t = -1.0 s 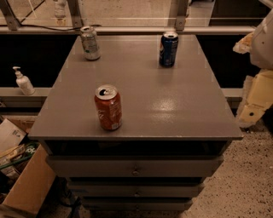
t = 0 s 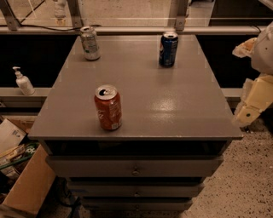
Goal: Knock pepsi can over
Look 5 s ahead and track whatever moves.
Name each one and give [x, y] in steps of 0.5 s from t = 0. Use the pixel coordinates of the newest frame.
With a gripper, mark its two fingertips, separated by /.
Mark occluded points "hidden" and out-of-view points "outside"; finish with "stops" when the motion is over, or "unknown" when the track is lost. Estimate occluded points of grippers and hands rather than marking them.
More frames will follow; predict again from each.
robot gripper: [235, 122]/[234, 52] [220, 113]/[230, 51] [201, 100]/[223, 47] [200, 99]/[223, 47] [197, 97]/[222, 46] [190, 85]/[220, 43] [180, 76]/[212, 43] [170, 69]/[200, 44] [160, 64]/[188, 42] [154, 60]/[177, 38] [150, 58]/[171, 36]

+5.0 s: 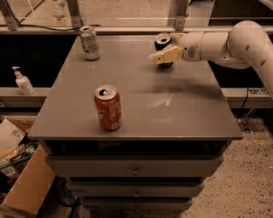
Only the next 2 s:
blue pepsi can: [165, 50] [148, 65] [141, 69] [140, 68] [139, 68]
robot gripper: [150, 58]/[171, 36] [143, 63]/[159, 42] [146, 65]/[161, 42] [155, 64]/[170, 40] [164, 64]/[180, 38]

